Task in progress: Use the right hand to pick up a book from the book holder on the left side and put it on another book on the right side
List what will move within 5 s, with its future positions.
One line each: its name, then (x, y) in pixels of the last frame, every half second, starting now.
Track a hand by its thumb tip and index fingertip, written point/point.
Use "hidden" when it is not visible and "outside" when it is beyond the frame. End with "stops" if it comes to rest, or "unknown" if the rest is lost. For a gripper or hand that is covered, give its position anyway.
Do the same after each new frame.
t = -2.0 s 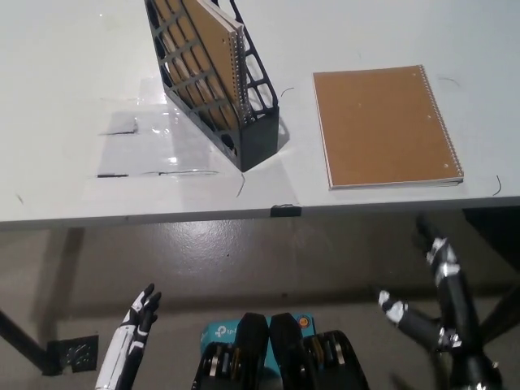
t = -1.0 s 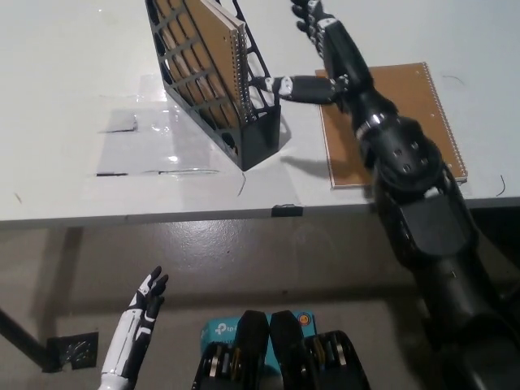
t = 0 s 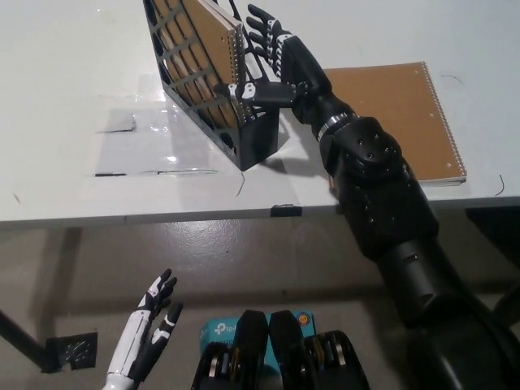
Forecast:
brown spiral notebook: (206, 57) (206, 57) (206, 57) (206, 57) (206, 57) (206, 57) (207, 56) (211, 51) (217, 35) (233, 13) (263, 4)
left robot hand: (180, 304)/(169, 270) (180, 307)/(168, 274) (183, 311)/(171, 278) (183, 311)/(173, 280) (183, 312)/(175, 281) (186, 313)/(176, 281) (184, 312)/(176, 281) (187, 313)/(176, 281) stops
right robot hand: (214, 88)/(249, 7) (212, 76)/(248, 2) (220, 62)/(258, 0) (219, 80)/(255, 2) (210, 86)/(243, 4) (195, 87)/(229, 11) (205, 91)/(231, 33) (224, 75)/(240, 42) (229, 43)/(249, 25) (256, 3)/(279, 0) (312, 1)/(329, 0)

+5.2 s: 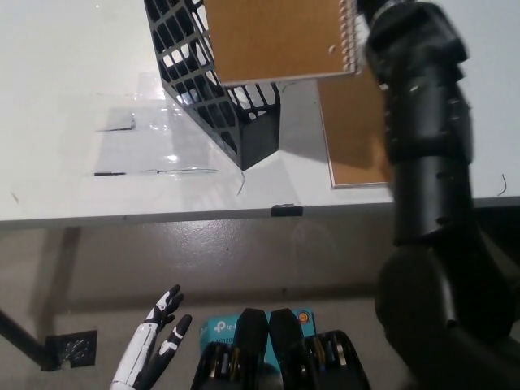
brown spiral notebook: (275, 0) (367, 0) (377, 11) (349, 92) (387, 93) (399, 82) (383, 100) (356, 116) stops
left robot hand: (188, 316)/(177, 286) (186, 319)/(176, 289) (184, 323)/(175, 294) (186, 323)/(176, 294) (184, 325)/(175, 296) (184, 325)/(175, 296) (183, 325)/(175, 296) (184, 324)/(175, 296) (186, 317)/(177, 289) (187, 292)/(182, 266) (191, 262)/(188, 237)
right robot hand: (335, 0)/(349, 0) outside (443, 0)/(451, 0) (394, 21)/(392, 39) (436, 28)/(431, 45) (449, 13)/(444, 32) (431, 24)/(436, 30) (443, 28)/(460, 23) (486, 6)/(506, 1) (485, 44)/(514, 25) (442, 139)/(488, 87)

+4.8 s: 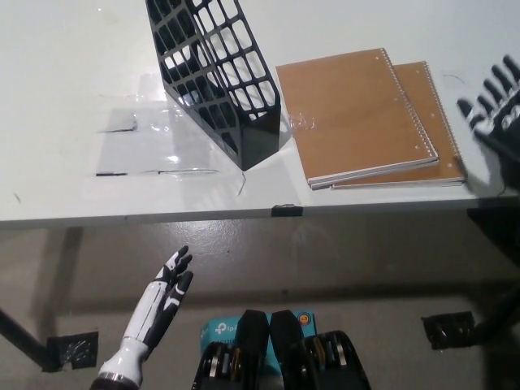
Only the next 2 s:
left robot hand: (190, 272)/(186, 247) (187, 268)/(184, 242) (176, 297)/(174, 269) (182, 293)/(180, 264) (182, 283)/(180, 255)
right robot hand: (460, 102)/(507, 57) (419, 202)/(456, 149) (383, 312)/(401, 266) (375, 310)/(394, 261) (366, 305)/(384, 254)

